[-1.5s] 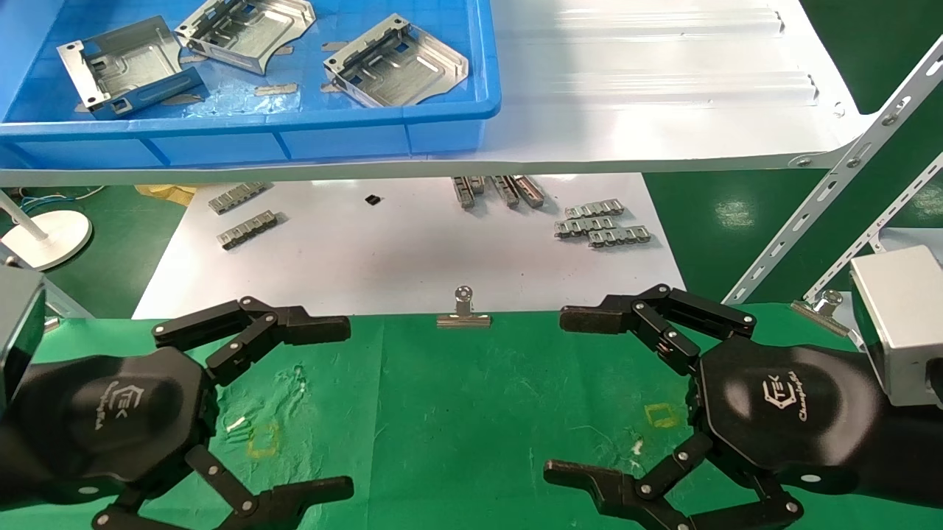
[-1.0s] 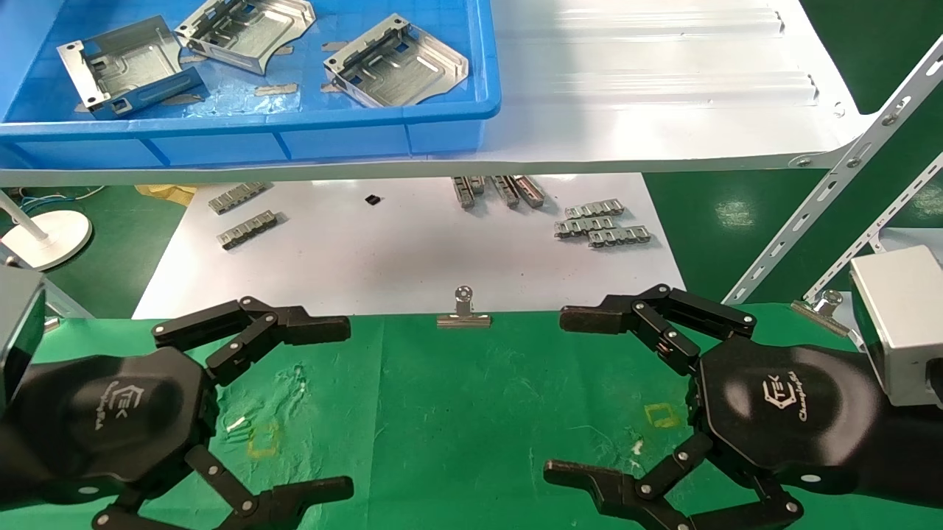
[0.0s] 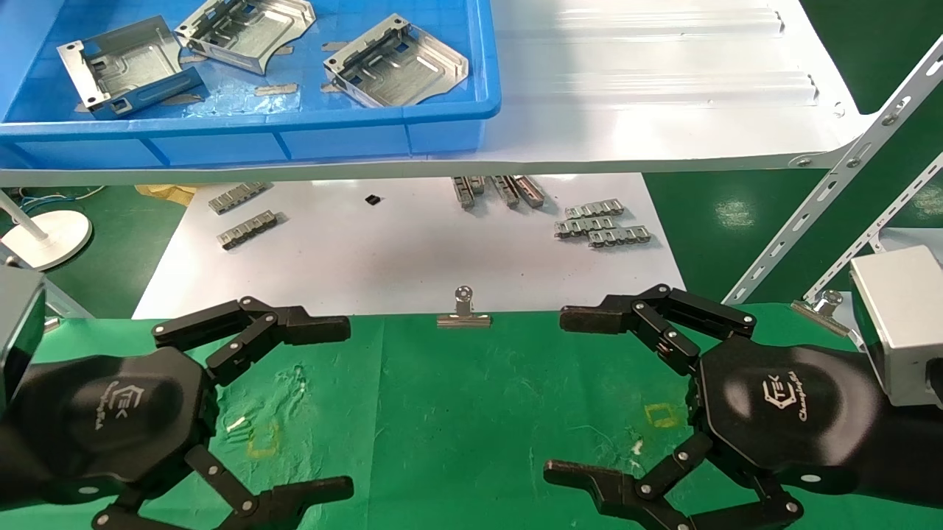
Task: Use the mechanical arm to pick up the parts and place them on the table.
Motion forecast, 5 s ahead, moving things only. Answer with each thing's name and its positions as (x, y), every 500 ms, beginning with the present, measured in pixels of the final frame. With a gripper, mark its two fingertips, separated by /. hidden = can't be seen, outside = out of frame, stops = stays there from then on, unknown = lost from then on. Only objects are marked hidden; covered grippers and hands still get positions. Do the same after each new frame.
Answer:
robot's left gripper: (348, 467)/(345, 336) (348, 467)/(345, 336) (348, 467)/(345, 336) (348, 467)/(345, 336) (348, 467)/(345, 336) (348, 467)/(345, 336) (348, 467)/(345, 336) (348, 463)/(344, 332) (354, 197)/(321, 112) (399, 35)/outside (397, 49)/(353, 9)
robot's right gripper: (555, 475)/(559, 321) (555, 475)/(559, 321) (555, 474)/(559, 322) (545, 459)/(550, 331) (531, 423)/(535, 356) (528, 397)/(529, 379) stops

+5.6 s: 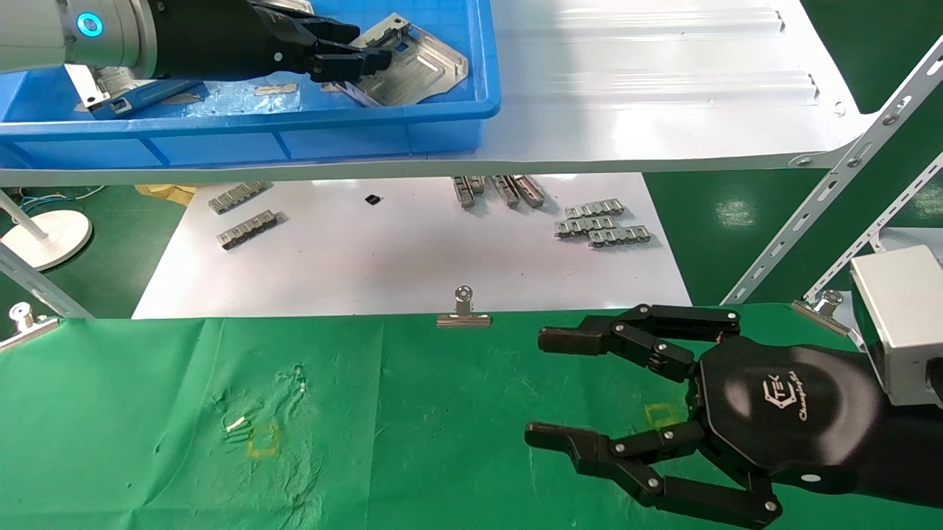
stamped metal bracket: (396, 62) (399, 39) (364, 173) (320, 347) (270, 412) (266, 423) stops
robot's left gripper: (390, 48)/(361, 22) (382, 5)/outside outside (321, 252)/(320, 239) (269, 372)/(270, 362) (275, 378)/(276, 363) (287, 361)/(282, 325) (287, 369)/(276, 308) (304, 365)/(289, 292) (321, 366)/(306, 285) (336, 391)/(323, 294)
robot's right gripper: (531, 422)/(535, 357) (545, 457)/(549, 332) (554, 474)/(559, 322) stops

